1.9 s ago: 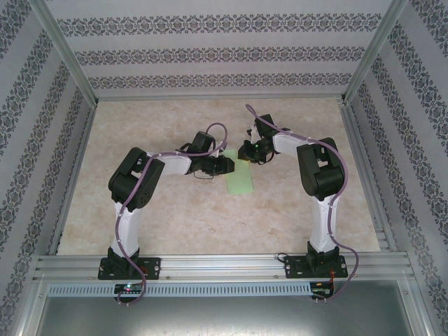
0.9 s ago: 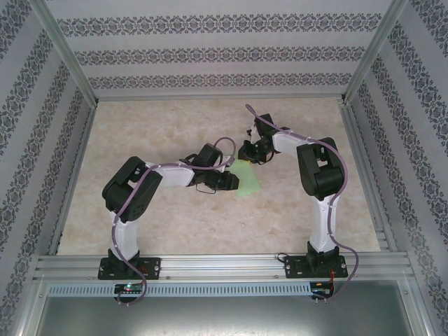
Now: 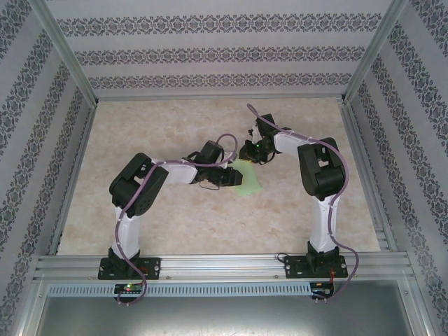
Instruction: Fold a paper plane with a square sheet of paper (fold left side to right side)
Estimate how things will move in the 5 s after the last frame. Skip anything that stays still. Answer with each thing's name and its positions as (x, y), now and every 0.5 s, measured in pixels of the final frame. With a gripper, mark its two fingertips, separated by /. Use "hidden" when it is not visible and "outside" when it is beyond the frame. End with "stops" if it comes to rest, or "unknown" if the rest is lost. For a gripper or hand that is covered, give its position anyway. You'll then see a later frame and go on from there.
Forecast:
robot's left gripper: (238, 183)/(243, 183) (240, 187)/(245, 188) (242, 198)/(247, 199) (235, 175)/(242, 175) (230, 171)/(236, 170) (232, 167)/(237, 166) (230, 168)/(235, 167) (230, 168)/(235, 167) (230, 168)/(235, 167) (230, 168)/(237, 166) (222, 163)/(235, 166)
robot's right gripper: (241, 159)/(244, 160) (241, 159)/(244, 160) (241, 159)/(244, 160) (246, 162)/(250, 163) (258, 159)/(266, 163) (258, 183)/(266, 187) (256, 188)/(264, 193) (253, 191)/(260, 197) (251, 189)/(258, 194) (249, 184)/(255, 189) (244, 168)/(250, 174)

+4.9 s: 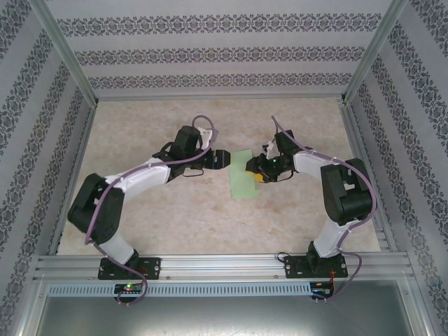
robot's left gripper: (220, 158)/(231, 159) (238, 187)/(254, 199) (244, 185)/(259, 199) (245, 185)/(250, 191) (248, 189)/(248, 189) (244, 186)/(245, 187) (239, 184)/(241, 185) (235, 182)/(238, 183) (233, 178)/(236, 179) stops
robot's right gripper: (245, 172)/(251, 177) (243, 162)/(249, 167) (243, 163)/(249, 168) (243, 163)/(250, 168) (245, 162)/(251, 168) (263, 149)/(270, 155) (257, 189)/(257, 189) (254, 196)/(254, 196) stops

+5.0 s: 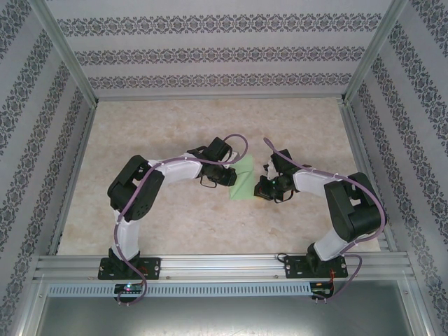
robot's right gripper: (255, 196)/(255, 196) (255, 196)/(255, 196) (255, 196)/(255, 196) (255, 196)/(255, 196) (255, 196)/(255, 196) (255, 196)/(255, 196) (255, 196)/(255, 196) (256, 179)/(256, 179) (240, 173)/(240, 173) (240, 175)/(240, 175) (244, 179)/(244, 179)

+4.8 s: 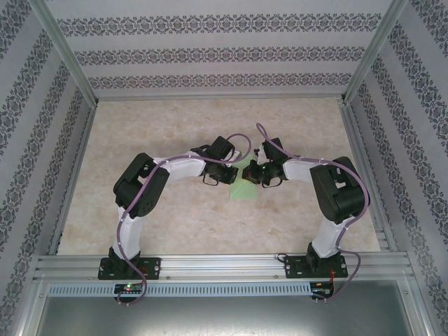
robot's left gripper: (233, 179)/(233, 179) (233, 179)/(233, 179) (230, 174)/(236, 177) (236, 185)/(240, 186) (238, 193)/(241, 194) (236, 195)/(239, 196) (232, 199)/(235, 199) (229, 193)/(232, 194) stops
robot's right gripper: (242, 178)/(243, 178) (245, 180)/(245, 180) (245, 180)/(245, 180) (245, 180)/(245, 180) (245, 180)/(245, 181) (246, 181)/(246, 181) (246, 182)/(246, 182) (246, 182)/(246, 182) (246, 182)/(246, 182) (244, 179)/(244, 179) (240, 190)/(240, 190)

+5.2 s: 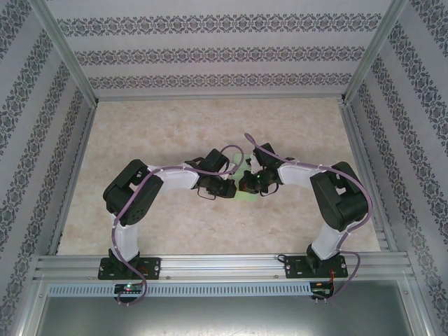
robot's left gripper: (233, 195)/(234, 195) (232, 195)/(234, 195) (232, 195)/(234, 195) (232, 195)/(234, 195) (232, 195)/(234, 195) (232, 195)/(234, 195) (232, 195)/(234, 195) (232, 194)/(234, 194) (243, 187)/(244, 187) (245, 190)/(246, 191) (240, 193)/(242, 194)
robot's right gripper: (240, 190)/(240, 190) (241, 190)/(241, 190) (246, 188)/(246, 188) (255, 185)/(256, 185) (252, 180)/(252, 180) (248, 184)/(248, 184) (254, 182)/(254, 182) stops

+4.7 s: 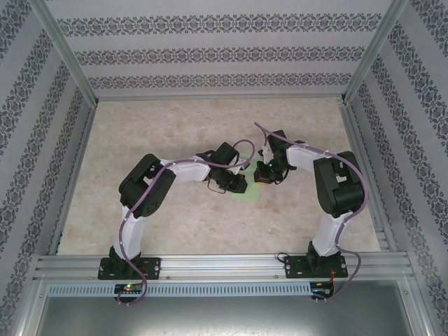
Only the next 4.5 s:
light green paper: (247, 178) (247, 178) (248, 178) (248, 178) (247, 178) (247, 178) (247, 177) (246, 164) (245, 147) (244, 130)
robot's left gripper: (243, 191)/(245, 191) (235, 197)/(237, 197) (221, 188)/(228, 189) (233, 174)/(241, 175) (237, 173)/(241, 174) (236, 177)/(237, 177) (235, 175)/(235, 175) (228, 172)/(236, 173) (209, 154)/(221, 151) (231, 142)/(236, 140)
robot's right gripper: (257, 182)/(257, 182) (257, 182)/(257, 182) (260, 168)/(265, 170) (261, 170)/(269, 176) (260, 169)/(268, 176) (259, 169)/(268, 176) (249, 173)/(258, 180) (247, 176)/(247, 176) (256, 148)/(256, 148) (249, 132)/(249, 132)

